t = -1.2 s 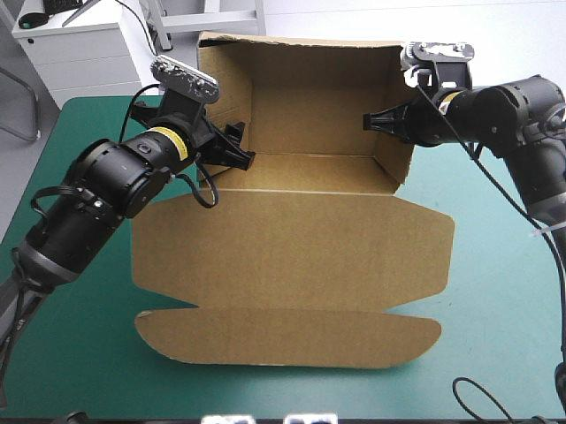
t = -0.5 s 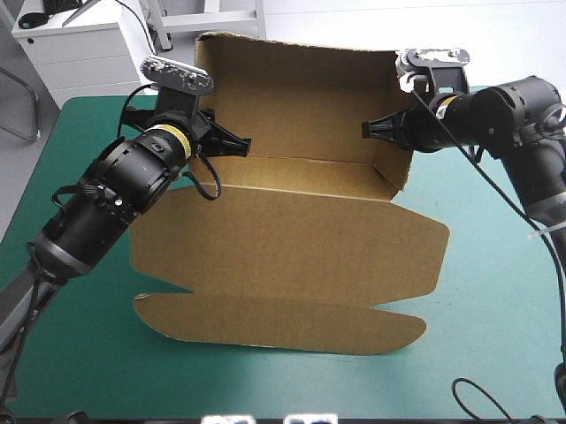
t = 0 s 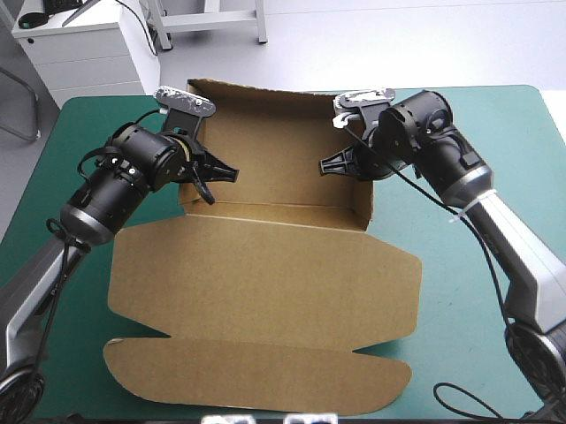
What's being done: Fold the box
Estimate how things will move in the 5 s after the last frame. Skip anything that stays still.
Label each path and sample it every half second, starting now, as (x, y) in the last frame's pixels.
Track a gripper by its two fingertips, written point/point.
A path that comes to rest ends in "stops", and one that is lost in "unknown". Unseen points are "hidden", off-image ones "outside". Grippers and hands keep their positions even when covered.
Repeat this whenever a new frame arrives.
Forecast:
brown cardboard box: (264, 258) (277, 279) (291, 286) (293, 291) (292, 290) (293, 284) stops
left gripper: (193, 155)/(202, 157) (202, 190)/(211, 192) (213, 208)/(221, 210) (217, 220)/(227, 222) (213, 214)/(232, 220) (196, 190)/(235, 204) (172, 173)/(205, 184) (109, 164)/(142, 172) (77, 206)/(109, 212) (96, 304)/(120, 315) (89, 317)/(112, 327)
right gripper: (356, 164)/(365, 165) (351, 189)/(361, 189) (357, 197)/(366, 196) (357, 205)/(367, 204) (349, 207)/(369, 204) (332, 208)/(380, 198) (342, 193)/(385, 183) (350, 187)/(390, 178) (355, 184)/(393, 175) (348, 184)/(387, 174) (343, 198)/(382, 190)

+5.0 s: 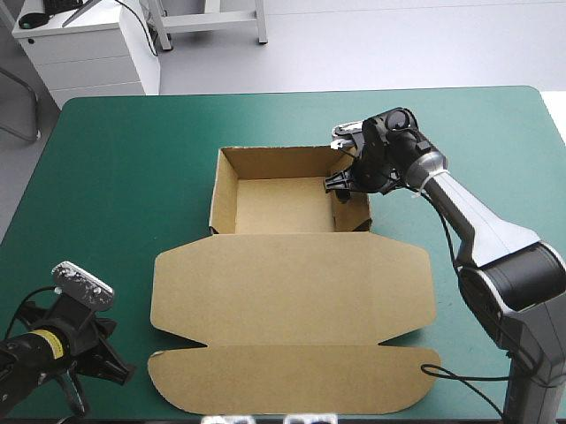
brown cardboard box: (293, 284) (311, 280) (371, 259) (458, 222) (466, 224) (473, 226) (478, 228) stops
left gripper: (89, 317)/(112, 327) (86, 318)/(109, 327) (86, 317)/(109, 326) (85, 315)/(108, 325) (87, 313)/(110, 323) (88, 311)/(111, 320) (89, 310)/(112, 319) (90, 309)/(113, 318) (94, 304)/(117, 313) (100, 303)/(123, 311) (106, 309)/(130, 318)
right gripper: (343, 199)/(382, 191) (361, 196)/(382, 191) (430, 180)/(440, 178) (545, 167)/(555, 169) (547, 163)/(559, 168) (550, 160)/(563, 168) (552, 157)/(564, 168) outside (518, 100)/(545, 76) (471, 176)/(504, 175) (481, 325)/(508, 322)

